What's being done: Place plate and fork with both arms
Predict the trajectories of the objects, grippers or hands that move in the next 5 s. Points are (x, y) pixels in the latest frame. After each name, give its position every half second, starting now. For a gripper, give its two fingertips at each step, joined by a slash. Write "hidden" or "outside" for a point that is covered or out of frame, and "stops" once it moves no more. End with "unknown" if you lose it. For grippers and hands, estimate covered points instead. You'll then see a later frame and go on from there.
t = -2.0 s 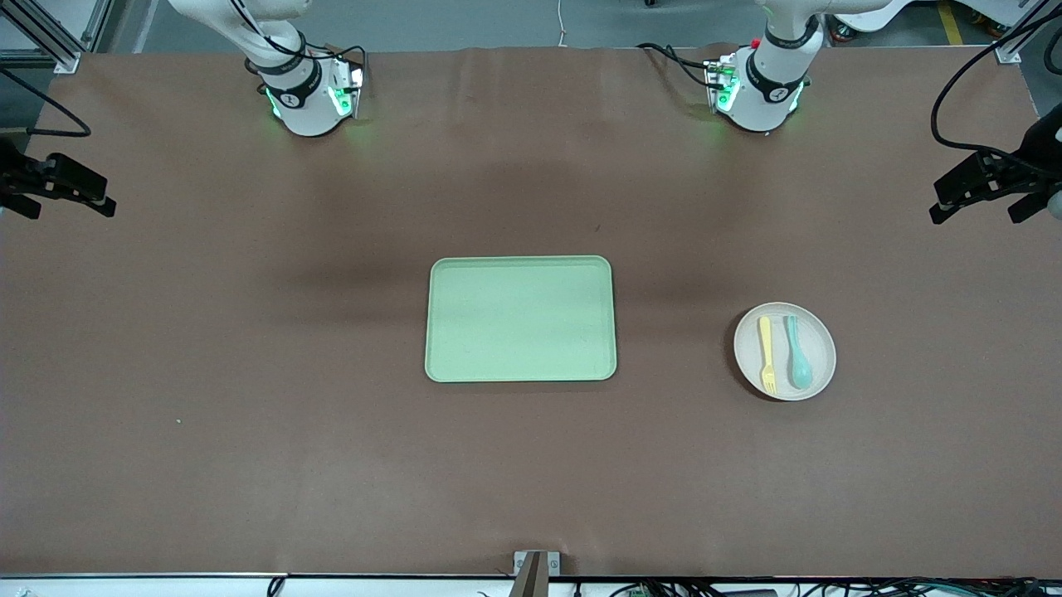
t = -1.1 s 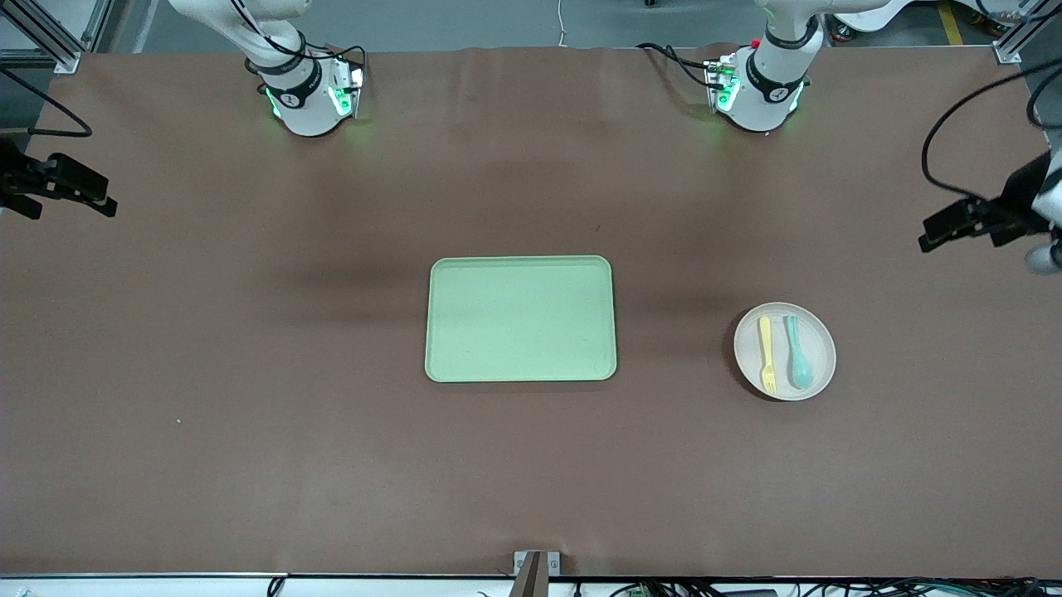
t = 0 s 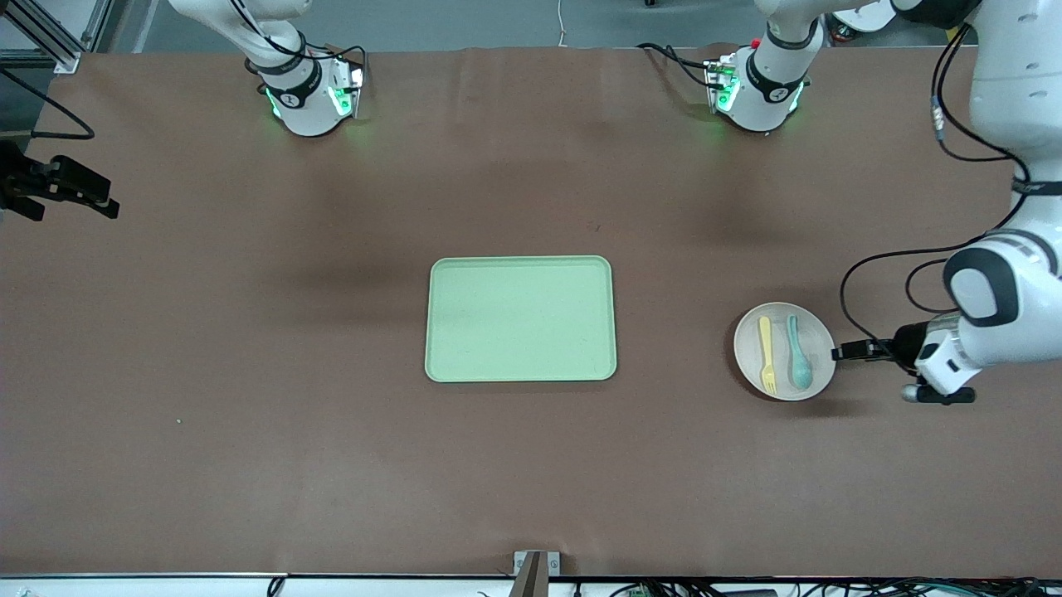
round beige plate: (785, 352) (785, 352) (785, 353) (778, 360) (719, 366) (624, 363) (594, 352) (565, 341) (548, 335) stops
yellow fork: (767, 353) (767, 353) (767, 355) (761, 363) (704, 370) (611, 366) (582, 355) (553, 345) (536, 338) stops
teal spoon: (796, 353) (796, 353) (797, 355) (792, 362) (736, 369) (642, 364) (611, 352) (581, 340) (563, 333) stops
robot's left gripper: (835, 356)/(866, 357) (819, 355)/(833, 356) (828, 354)/(830, 355) (829, 370)/(831, 370) (773, 370)/(775, 370) (638, 361)/(639, 361) (592, 340)/(594, 340) (589, 328)/(591, 328) (584, 336)/(611, 337) (684, 380)/(722, 374) (829, 325)/(882, 316)
robot's right gripper: (44, 214)/(113, 211) (45, 214)/(114, 212) (49, 215)/(118, 212) (49, 215)/(119, 212) (52, 217)/(121, 214) (54, 219)/(123, 215) (64, 221)/(132, 218) (71, 224)/(139, 222) (209, 266)/(272, 264) (426, 322)/(478, 318) (501, 328)/(545, 324)

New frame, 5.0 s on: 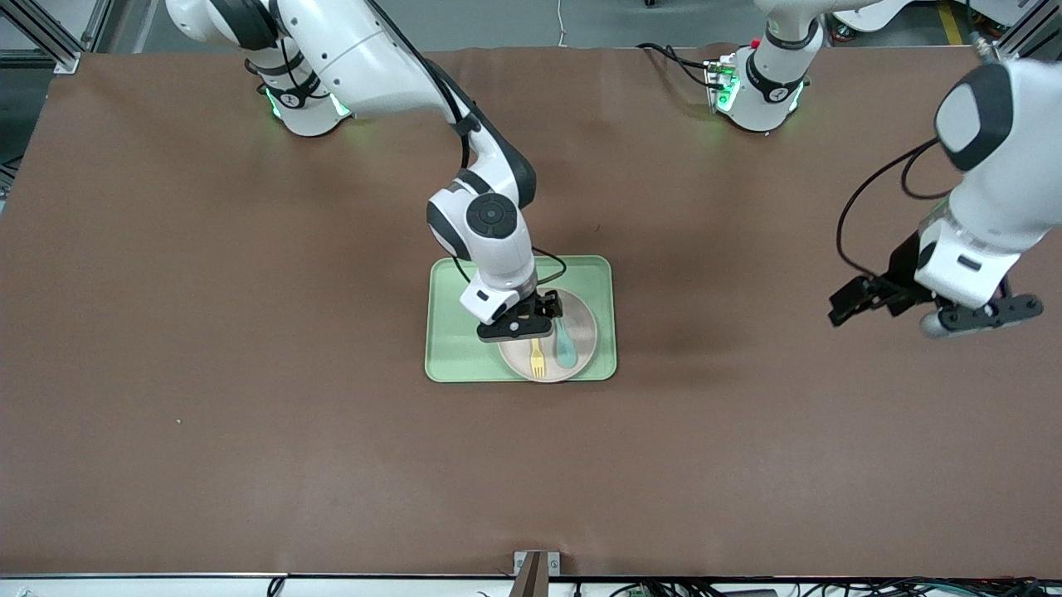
yellow fork: (536, 338) (536, 338) (536, 338) (528, 335) (501, 337) (461, 336) (466, 329) stops
robot's left gripper: (834, 322)/(886, 312) (864, 257)/(926, 251) (910, 243)/(978, 240) (903, 248)/(972, 251) (921, 217)/(995, 220) stops
robot's right gripper: (502, 328)/(546, 324) (511, 333)/(550, 330) (523, 333)/(539, 332) (525, 328)/(534, 328) (498, 328)/(507, 329) (457, 327)/(466, 328) (456, 316)/(471, 317) (384, 297)/(433, 304) (203, 237)/(261, 243) (66, 202)/(131, 197) (21, 198)/(91, 190)

